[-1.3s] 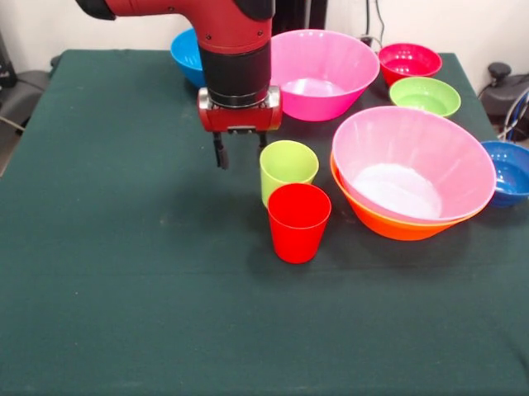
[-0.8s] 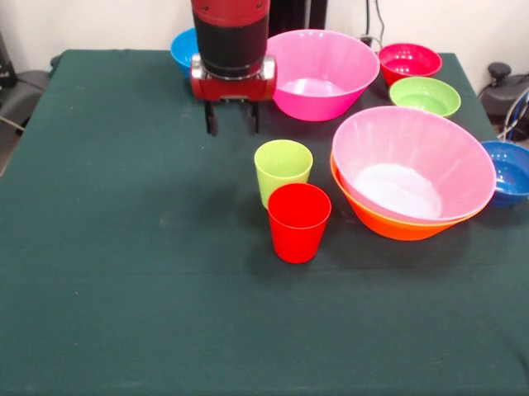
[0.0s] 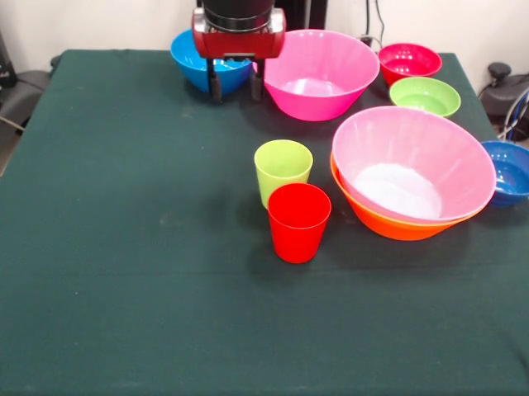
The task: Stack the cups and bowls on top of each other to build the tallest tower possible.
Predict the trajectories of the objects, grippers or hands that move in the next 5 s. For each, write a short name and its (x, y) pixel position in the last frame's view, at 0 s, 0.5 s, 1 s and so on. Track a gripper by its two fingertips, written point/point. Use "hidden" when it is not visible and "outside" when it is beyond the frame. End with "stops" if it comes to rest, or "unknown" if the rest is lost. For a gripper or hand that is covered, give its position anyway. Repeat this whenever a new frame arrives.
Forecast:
light green cup: (283, 174) (283, 174) (283, 174) (283, 174) (283, 174) (283, 174) (283, 174) (283, 174) (281, 170) (272, 159) (272, 161)
gripper: (255, 96)/(224, 97) (282, 120)/(248, 123) (287, 123)/(253, 126) (293, 132)/(261, 135) (291, 135)/(260, 139) (286, 138)/(255, 141) (277, 141)/(246, 144) (277, 145)/(247, 149) (281, 153)/(252, 157) (266, 156)/(238, 160) (262, 159)/(238, 162)

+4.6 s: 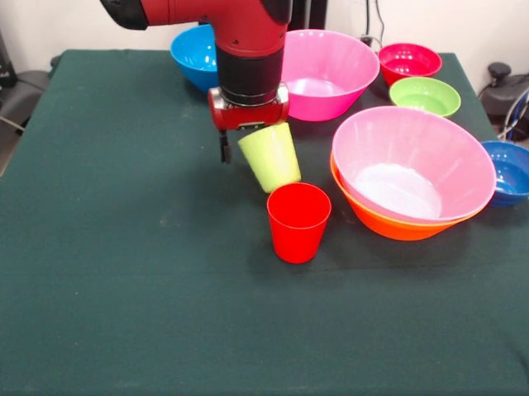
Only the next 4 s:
light green cup: (271, 158) (272, 162) (270, 167) (259, 146) (256, 104) (268, 64) (313, 61) (367, 76) (387, 78)
gripper: (263, 157)/(235, 160) (254, 161)/(248, 162) (249, 163)/(246, 164) (238, 139)/(238, 139) (222, 80)/(222, 80) (245, 45)/(245, 45) (286, 38)/(286, 38) (344, 58)/(344, 58) (358, 57)/(358, 57)

